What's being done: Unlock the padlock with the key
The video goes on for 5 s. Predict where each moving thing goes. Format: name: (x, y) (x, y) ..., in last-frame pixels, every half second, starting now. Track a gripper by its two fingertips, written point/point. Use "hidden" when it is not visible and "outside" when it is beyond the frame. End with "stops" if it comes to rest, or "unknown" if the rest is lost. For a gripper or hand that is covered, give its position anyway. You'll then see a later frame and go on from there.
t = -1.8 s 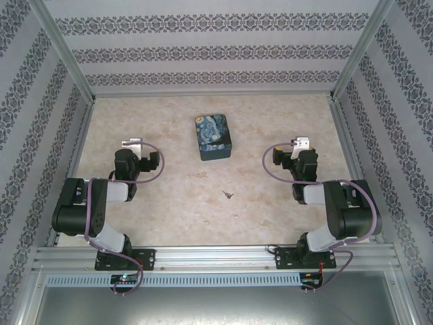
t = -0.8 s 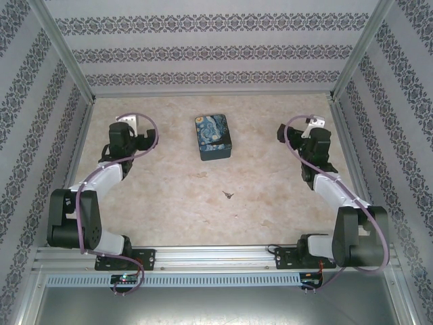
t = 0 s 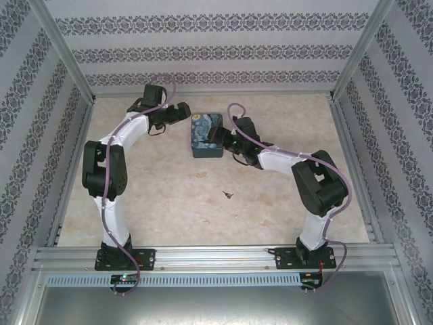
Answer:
Starry Night tin box: (207, 135) (193, 136) (204, 143) (212, 149) (216, 152) (216, 151) (218, 149) stops
small blue padlock: hidden hidden (214, 159) (216, 165) (217, 169) (217, 169) (218, 166) stops
robot's left gripper: (168, 121)/(187, 113) (178, 117)/(196, 109) (203, 121)/(220, 114) (213, 123)/(231, 117) (185, 149)/(205, 144) (193, 152)/(212, 146) (197, 146)/(215, 139) (197, 148)/(215, 140) (184, 136)/(201, 127) (167, 154)/(186, 146) (159, 161)/(178, 151)
robot's right gripper: (210, 134)/(224, 141) (188, 150)/(205, 155) (245, 137)/(260, 150) (244, 144)/(258, 156) (231, 149)/(247, 155) (231, 154)/(244, 159) (231, 151)/(240, 155) (230, 146)/(244, 153) (233, 148)/(251, 154) (223, 175)/(246, 174) (227, 179)/(249, 175)

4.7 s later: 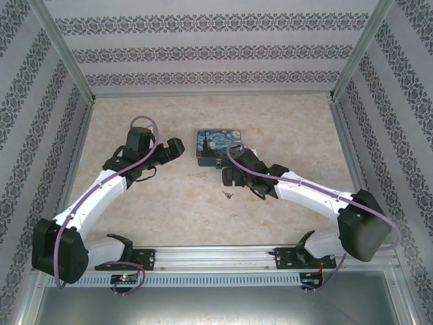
robot's left gripper: (162, 156)/(181, 147) (159, 159)/(177, 149) (164, 159)/(183, 148) (166, 161)/(184, 150) (166, 159)/(184, 149) (168, 158)/(186, 148) stops
robot's right gripper: (228, 175)/(252, 174) (226, 183)/(244, 177) (222, 194)/(234, 187) (222, 198)/(232, 191) (223, 197)/(231, 192) (228, 193)/(228, 193) (225, 189)/(226, 189) (222, 191)/(224, 190) (218, 191)/(230, 187) (217, 191)/(228, 186) (215, 191)/(226, 186)

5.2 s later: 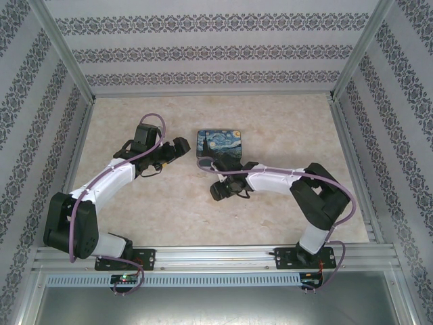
robot's left gripper: (170, 159)/(188, 148) (171, 158)/(188, 147) (171, 158)/(188, 148) (172, 160)/(189, 149) (173, 160)/(189, 148) (181, 155)/(197, 145) (183, 157)/(198, 144) (183, 159)/(198, 145) (183, 159)/(198, 146) (184, 159)/(199, 145) (186, 157)/(200, 144)
robot's right gripper: (216, 194)/(226, 189) (217, 198)/(226, 193) (218, 199)/(225, 195) (219, 196)/(219, 196) (217, 195)/(217, 195) (217, 197)/(217, 197) (222, 189)/(222, 189) (222, 193)/(222, 193) (216, 194)/(226, 192) (230, 194)/(244, 197) (229, 198)/(242, 203)

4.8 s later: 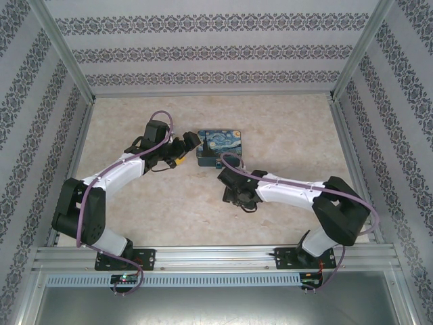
robot's right gripper: (230, 197)/(244, 202) (230, 199)/(241, 203) (233, 200)/(234, 201) (227, 197)/(227, 197) (231, 197)/(231, 197) (226, 197)/(233, 197) (224, 201)/(233, 201) (231, 199)/(241, 200) (225, 203)/(234, 204) (230, 203)/(230, 203) (225, 199)/(225, 199)

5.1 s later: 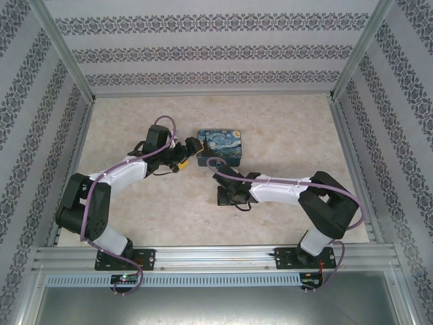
robot's right gripper: (225, 198)/(225, 198) (226, 197)/(226, 197) (225, 194)/(225, 194) (223, 192)/(223, 192) (223, 194)/(223, 194) (220, 195)/(220, 195) (221, 202)/(221, 202) (216, 196)/(226, 197) (216, 201)/(224, 198) (219, 198)/(220, 198) (221, 194)/(221, 194)

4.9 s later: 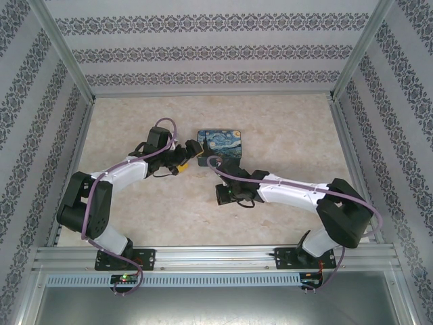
small metal keys on a ring: hidden hidden (221, 160) (219, 157) (217, 155) (218, 152) (218, 151) (218, 150) (217, 150) (215, 149) (214, 148)
robot's left gripper: (188, 165)/(202, 152) (196, 165)/(206, 151) (215, 159)/(218, 149) (222, 151)/(222, 151) (221, 149)/(221, 149) (221, 142)/(221, 142) (221, 140)/(221, 140) stops
robot's right gripper: (221, 196)/(221, 195) (224, 177)/(224, 177) (219, 154)/(219, 154) (214, 150)/(214, 150) (219, 154)/(219, 154) (218, 151)/(230, 156) (226, 146)/(237, 152) (221, 145)/(229, 149) (215, 144)/(220, 147) (215, 150)/(219, 153) (215, 151)/(215, 151)

